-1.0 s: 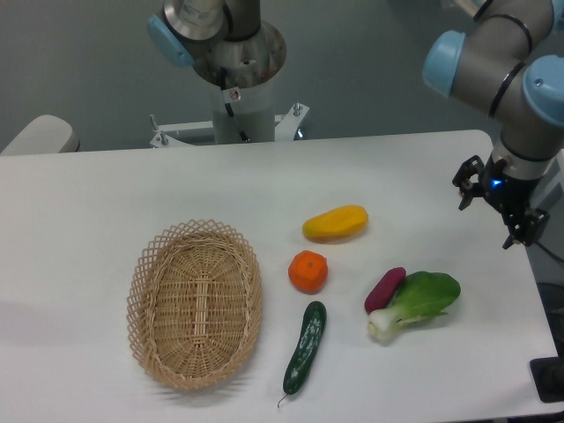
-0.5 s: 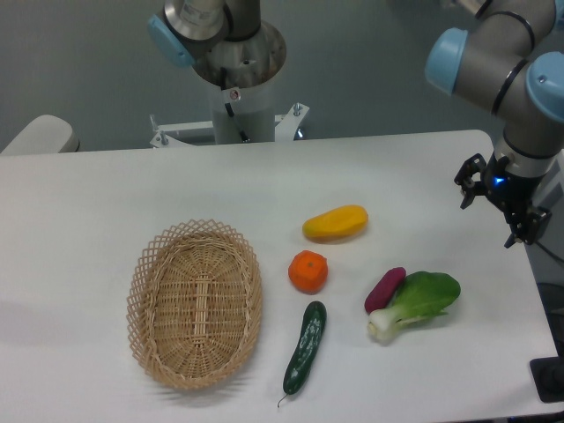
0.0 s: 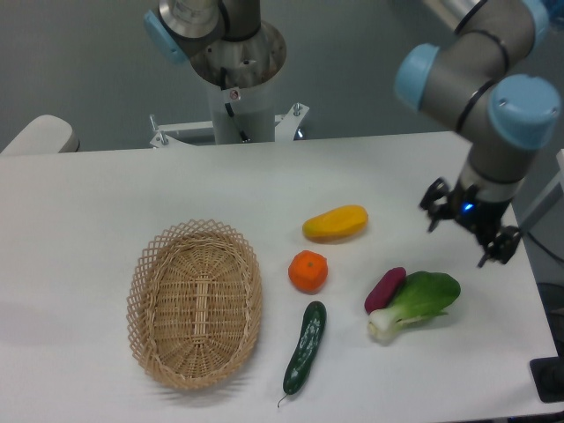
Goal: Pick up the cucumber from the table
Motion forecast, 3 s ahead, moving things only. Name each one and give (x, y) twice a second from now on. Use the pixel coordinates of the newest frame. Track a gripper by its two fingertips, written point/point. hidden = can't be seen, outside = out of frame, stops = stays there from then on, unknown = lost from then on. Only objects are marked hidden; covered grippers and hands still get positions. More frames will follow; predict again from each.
dark green cucumber: (306, 347) (306, 347) (306, 347) (306, 347) (306, 347) (315, 350) (370, 329)
gripper: (483, 261)/(438, 228) (404, 303)/(352, 287) (354, 328)/(305, 314) (339, 339)/(293, 323) (331, 339)/(295, 327) (321, 337)/(314, 335) (377, 328)/(370, 325)

